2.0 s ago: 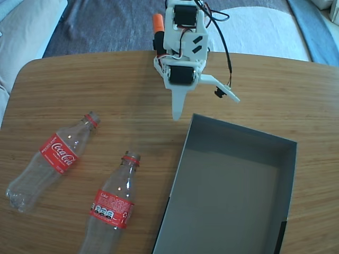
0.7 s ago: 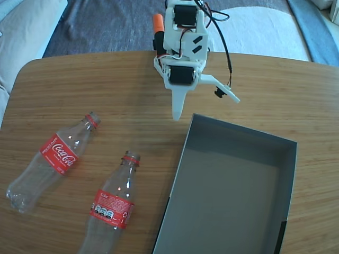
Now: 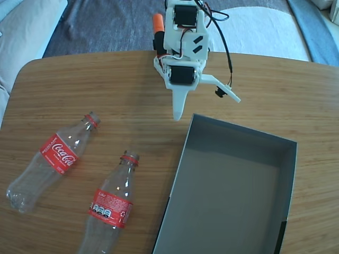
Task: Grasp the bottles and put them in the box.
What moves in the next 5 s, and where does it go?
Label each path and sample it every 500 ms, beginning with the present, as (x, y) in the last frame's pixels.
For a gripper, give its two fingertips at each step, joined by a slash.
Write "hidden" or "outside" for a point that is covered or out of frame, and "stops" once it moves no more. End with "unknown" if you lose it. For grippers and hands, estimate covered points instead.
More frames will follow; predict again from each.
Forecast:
clear Coca-Cola bottle: (109, 212) (116, 215) (113, 214) (110, 213) (110, 213) (111, 213) (112, 213) (114, 214) (113, 214) stops
gripper: (177, 119)/(177, 119) (177, 119)/(177, 119) (165, 114)/(165, 114) (158, 113)/(158, 113) (154, 118)/(154, 118) (151, 124)/(151, 124) (143, 133)/(143, 133) (137, 141)/(154, 155) (113, 132)/(145, 154) (109, 140)/(153, 167) (108, 156)/(149, 182)

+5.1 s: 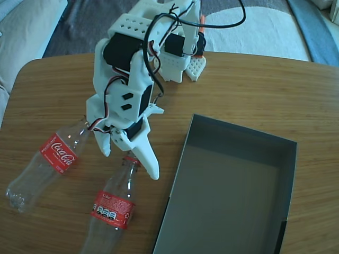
clear Coca-Cola bottle: (111, 213) (111, 213) (111, 213) (111, 213) (110, 212) (107, 212) (107, 212) (99, 211) (90, 209) (85, 206) (70, 204)
gripper: (109, 156)/(151, 182) (114, 163)/(152, 187) (122, 165)/(162, 186) (120, 164)/(158, 185) (117, 161)/(150, 182) (115, 166)/(148, 187) (115, 166)/(147, 186) (115, 167)/(131, 178) (115, 167)/(125, 173) (115, 167)/(124, 173) (106, 164)/(116, 171)

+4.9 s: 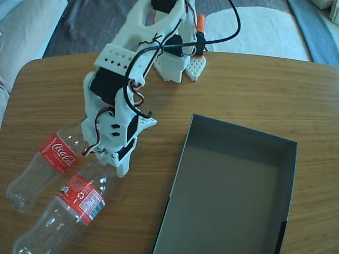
clear Coca-Cola bottle: (75, 206) (53, 197) (96, 193) (155, 191) (211, 189) (222, 186) (219, 194) (208, 199) (199, 203) (199, 209) (203, 211)
gripper: (107, 168)/(116, 174) (104, 157)/(113, 165) (139, 146)/(151, 154) (191, 127)/(205, 132) (229, 121)/(243, 125) (232, 116)/(245, 120) (232, 127)/(245, 130) (209, 133)/(221, 136) (206, 136)/(218, 139) (210, 146)/(221, 149) (210, 148)/(221, 150)

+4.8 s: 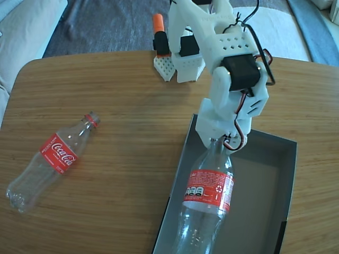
clear Coca-Cola bottle: (204, 212) (202, 211) (201, 210) (198, 208) (200, 207) (209, 207) stops
gripper: (211, 149)/(222, 151) (209, 149)/(220, 152) (210, 148)/(221, 152) (208, 147)/(219, 151) (208, 147)/(221, 151) (206, 153)/(234, 162) (198, 165)/(233, 179) (175, 140)/(208, 160) (136, 129)/(159, 157) (109, 109)/(126, 136) (101, 94)/(117, 118)

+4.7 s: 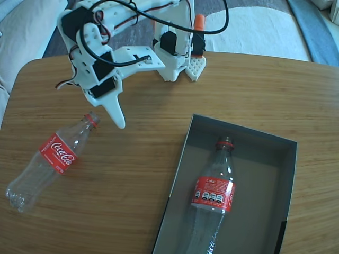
clear Coca-Cola bottle: (51, 162) (51, 162) (51, 162) (51, 162) (51, 162) (51, 162) (51, 162) (51, 162) (50, 162) (46, 163) (44, 163)
gripper: (106, 101)/(121, 127) (99, 97)/(117, 119) (88, 99)/(106, 119) (80, 106)/(95, 126) (72, 114)/(87, 133) (75, 124)/(93, 143) (78, 125)/(96, 144) (78, 127)/(94, 146) (76, 129)/(93, 148) (78, 130)/(87, 140) (79, 130)/(85, 137)

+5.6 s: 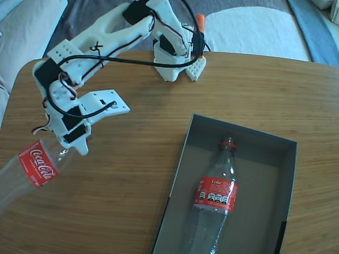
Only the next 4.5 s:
clear Coca-Cola bottle: (28, 172) (46, 203) (130, 249) (191, 235) (252, 222) (276, 210) (266, 209) (263, 213) (257, 213) (253, 213)
gripper: (76, 142)/(81, 152) (102, 159)/(111, 169) (176, 184)/(190, 192) (238, 176)/(253, 182) (278, 156)/(292, 158) (271, 145)/(284, 148) (260, 142)/(271, 144) (254, 151)/(265, 155) (256, 155)/(267, 159) (255, 156)/(281, 166)

